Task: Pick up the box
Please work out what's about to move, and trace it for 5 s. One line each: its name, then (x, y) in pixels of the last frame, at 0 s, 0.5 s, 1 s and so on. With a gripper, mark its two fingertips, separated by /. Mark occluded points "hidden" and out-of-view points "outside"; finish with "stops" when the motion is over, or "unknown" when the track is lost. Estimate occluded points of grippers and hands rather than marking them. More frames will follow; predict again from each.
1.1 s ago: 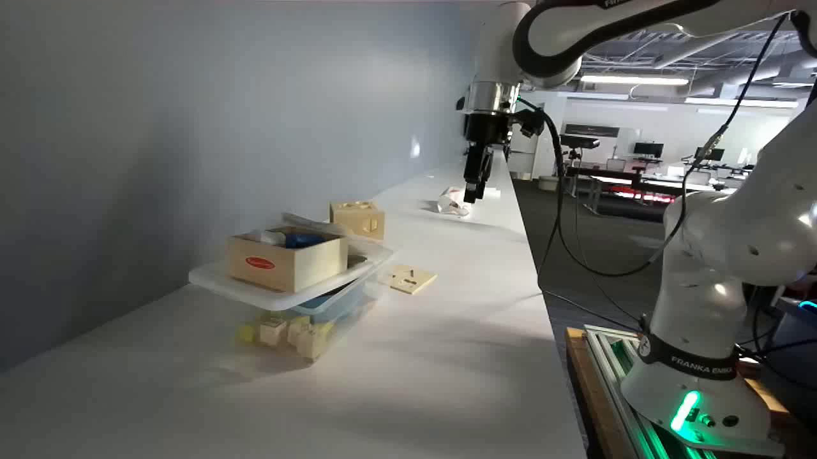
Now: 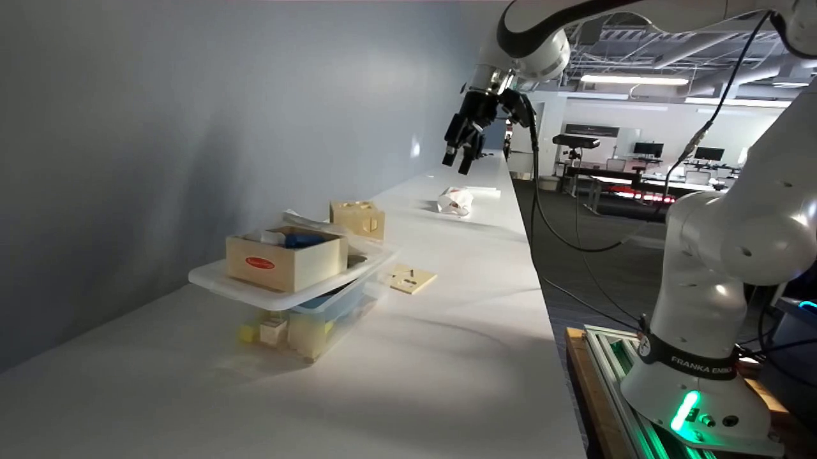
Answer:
gripper: (462, 173)/(448, 166) (455, 170)/(437, 159) (450, 171)/(431, 159) (415, 170)/(396, 150) (402, 182)/(382, 164) (394, 198)/(373, 179) (386, 207)/(366, 188) (383, 212)/(362, 193) (373, 212)/(354, 191) (365, 217)/(348, 194) (355, 209)/(343, 187)

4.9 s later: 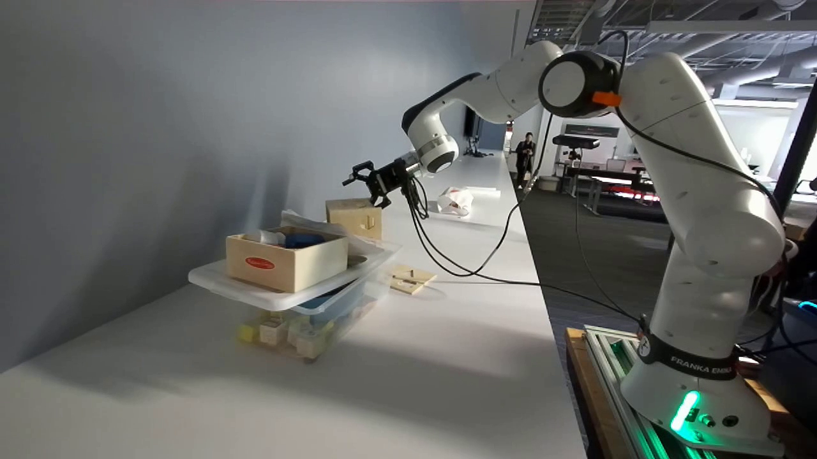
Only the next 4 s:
wooden shape-sorter box: (354, 226) (347, 221) (345, 208) (374, 205) (403, 201) (415, 213) (417, 223) (415, 229) (414, 232)
gripper: (358, 211)/(344, 187) (348, 203)/(341, 191) (346, 188)/(344, 184) (376, 182)/(374, 180) (394, 192)/(392, 192) (411, 205)/(409, 205) (407, 212)/(404, 212) (404, 218)/(397, 218) (406, 208)/(389, 209)

